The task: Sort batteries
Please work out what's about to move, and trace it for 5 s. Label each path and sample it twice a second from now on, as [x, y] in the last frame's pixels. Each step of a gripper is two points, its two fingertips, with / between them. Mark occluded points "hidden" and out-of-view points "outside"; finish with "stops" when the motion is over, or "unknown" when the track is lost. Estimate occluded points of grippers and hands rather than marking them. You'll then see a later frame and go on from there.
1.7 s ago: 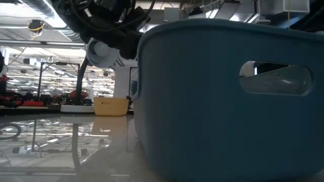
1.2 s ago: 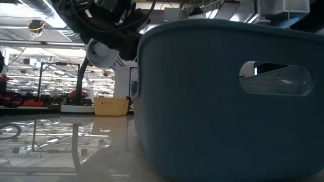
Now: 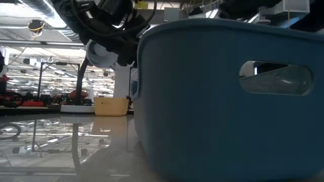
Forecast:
blue plastic basket: [230, 100] [230, 100] [231, 100] [231, 100] [231, 100] [231, 100] [228, 101] [210, 104] [193, 106] [178, 108] [177, 108]
robot's left gripper: [164, 69]/[164, 69] [162, 72]/[161, 73] [159, 74]/[159, 75] [164, 57]/[163, 56] [164, 24]/[162, 20] [176, 70]/[176, 66] [170, 80]/[171, 69] [170, 106]/[172, 98] [166, 111]/[167, 111] [168, 110]/[168, 110] [170, 108]/[170, 108]
robot's right gripper: [225, 9]/[221, 12] [189, 24]/[182, 30] [182, 19]/[167, 36] [194, 15]/[183, 27] [222, 48]/[223, 48] [238, 34]/[238, 37] [238, 35]/[238, 38] [238, 35]/[238, 38] [239, 41]/[240, 43] [242, 48]/[243, 49] [242, 50]/[244, 51]

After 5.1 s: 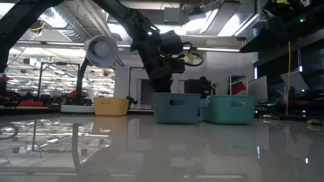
robot's left gripper: [172, 107]/[172, 107] [181, 94]/[181, 93] [157, 74]/[158, 72] [107, 74]/[109, 73] [105, 85]/[105, 86] [133, 78]/[134, 78] [144, 70]/[144, 69] [157, 56]/[157, 56] [165, 67]/[164, 67] [167, 66]/[166, 66] [170, 62]/[168, 62]
robot's right gripper: [242, 51]/[243, 51] [243, 56]/[245, 56] [243, 57]/[244, 57] [241, 67]/[242, 66] [234, 64]/[235, 64] [232, 77]/[234, 75] [222, 64]/[225, 64] [218, 46]/[222, 47] [216, 47]/[219, 48] [265, 73]/[266, 73] [313, 97]/[301, 98]

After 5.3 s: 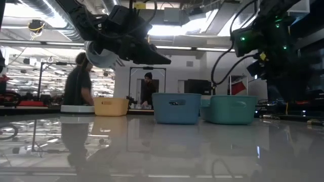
dark cylindrical battery: [319, 123] [319, 123] [309, 123] [308, 124] [314, 124] [316, 124] [289, 101] [247, 69] hidden hidden hidden
robot's left gripper: [170, 63]/[168, 62] [168, 65]/[167, 65] [168, 66]/[166, 66] [168, 66]/[166, 66] [168, 66]/[166, 66] [168, 65]/[167, 65] [168, 66]/[166, 65] [168, 67]/[166, 67] [151, 91]/[151, 91] stops
robot's right gripper: [305, 103]/[292, 103] [312, 112]/[318, 110] outside [309, 112]/[311, 113] outside/[317, 120] outside [307, 95]/[307, 95] [229, 79]/[229, 79] [226, 95]/[225, 95] [241, 80]/[240, 81] [287, 78]/[291, 78]

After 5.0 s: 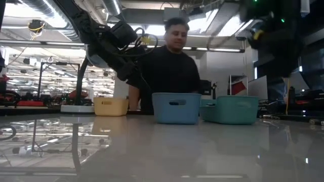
black and copper battery: [315, 122] [315, 122] [315, 122] [315, 122] [315, 122] [315, 122] [315, 122] [315, 122] [315, 122] [315, 122] [307, 118]
robot's right gripper: [287, 78]/[291, 78] [318, 107]/outside [313, 119]/[321, 118] [316, 123]/outside [323, 130]/outside [299, 116]/[307, 116] [305, 116]/[306, 115] [314, 116]/[304, 115] outside/[319, 121] outside/[313, 126] [318, 127]/[314, 127]

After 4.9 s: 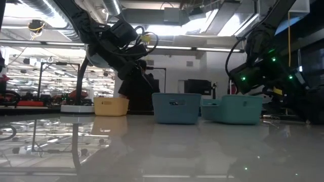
black and copper battery: [312, 122] [288, 105] [238, 78] hidden hidden hidden hidden hidden hidden hidden hidden
robot's left gripper: [152, 90]/[151, 90] [152, 90]/[152, 90] [151, 90]/[151, 91] [151, 90]/[151, 91] [150, 87]/[149, 88] [149, 88]/[149, 89] [146, 92]/[146, 92] [150, 90]/[149, 89] [161, 77]/[160, 76] [170, 58]/[168, 56] [165, 63]/[163, 61]
robot's right gripper: [323, 129]/[318, 128] [290, 106]/[288, 106] [225, 71]/[225, 71] [174, 78]/[173, 79] [195, 51]/[193, 63] [257, 13]/[251, 45] outside outside [315, 63]/[316, 63] outside outside

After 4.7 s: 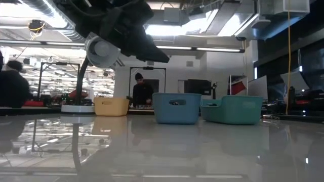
robot's left gripper: [167, 60]/[165, 58] [164, 63]/[162, 61] [158, 66]/[155, 63] [159, 73]/[157, 71] [127, 85]/[125, 83] [98, 87]/[97, 85] [78, 84]/[78, 81] [129, 74]/[129, 72] [158, 57]/[159, 55] [156, 64]/[156, 63] [153, 64]/[154, 63]
robot's right gripper: outside outside [268, 17]/[268, 17] [291, 64]/[291, 64] [249, 67]/[248, 66] [218, 59]/[219, 59] [216, 72]/[216, 71] [219, 76]/[221, 75] [223, 78]/[225, 77] [235, 87]/[238, 86] [245, 90]/[249, 90]

